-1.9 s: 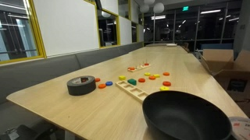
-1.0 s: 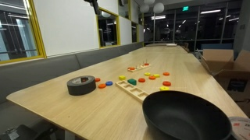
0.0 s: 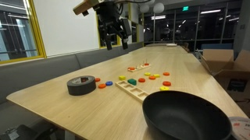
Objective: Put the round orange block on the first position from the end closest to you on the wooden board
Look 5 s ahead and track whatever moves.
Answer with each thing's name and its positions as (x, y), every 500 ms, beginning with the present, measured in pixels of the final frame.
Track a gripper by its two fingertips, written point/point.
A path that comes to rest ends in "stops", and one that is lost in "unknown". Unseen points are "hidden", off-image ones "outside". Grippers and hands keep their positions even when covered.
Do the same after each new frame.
gripper: (125, 49)/(111, 50) (130, 63)/(117, 62) (134, 74)/(123, 71) (140, 77)/(130, 73) (145, 81)/(135, 77) (144, 82)/(135, 77) (143, 82)/(135, 77) (144, 82)/(135, 77) (146, 83)/(139, 79) (147, 81)/(143, 79) (144, 79)/(141, 77)

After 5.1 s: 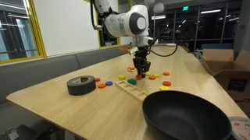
round red-orange block: (139, 77) (128, 67) (122, 65) (123, 66) (127, 65) (131, 64) (135, 64) stops
gripper: (143, 78)/(140, 76) (132, 67)/(129, 66) (126, 66)/(123, 64) (127, 67)/(124, 65) (131, 65)/(128, 63) (136, 65)/(133, 64) (138, 64)/(135, 63) (139, 63)/(136, 61) (140, 63)/(137, 61) (140, 64)/(137, 62) (140, 65)/(137, 64)

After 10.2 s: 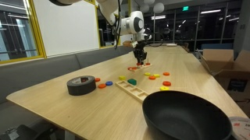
round red-orange block: (139, 64) (139, 64) (139, 64) (138, 64) (138, 64) (132, 65) (127, 66) stops
wooden peg board: (141, 68) (141, 68) (141, 68) (141, 68) (141, 68) (136, 67) (131, 67) stops
round orange block: (134, 68) (134, 68) (134, 68) (134, 68) (134, 68) (128, 68) (123, 68) (122, 68) stops
round red block: (148, 64) (148, 64) (148, 64) (148, 64) (148, 64) (144, 64) (140, 64) stops
gripper: (143, 65)/(140, 64) (143, 65)/(140, 64) (142, 65)/(139, 64) (142, 65)/(139, 64) (142, 65)/(139, 64) (139, 67)/(136, 66) (130, 67)/(127, 66) (126, 61)/(120, 59) (120, 45)/(111, 44) (111, 34)/(99, 34) (105, 27)/(89, 27)

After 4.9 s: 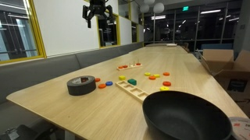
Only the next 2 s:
gripper: (107, 28)/(91, 28) (95, 23)/(75, 23) (86, 13)/(67, 17) outside outside

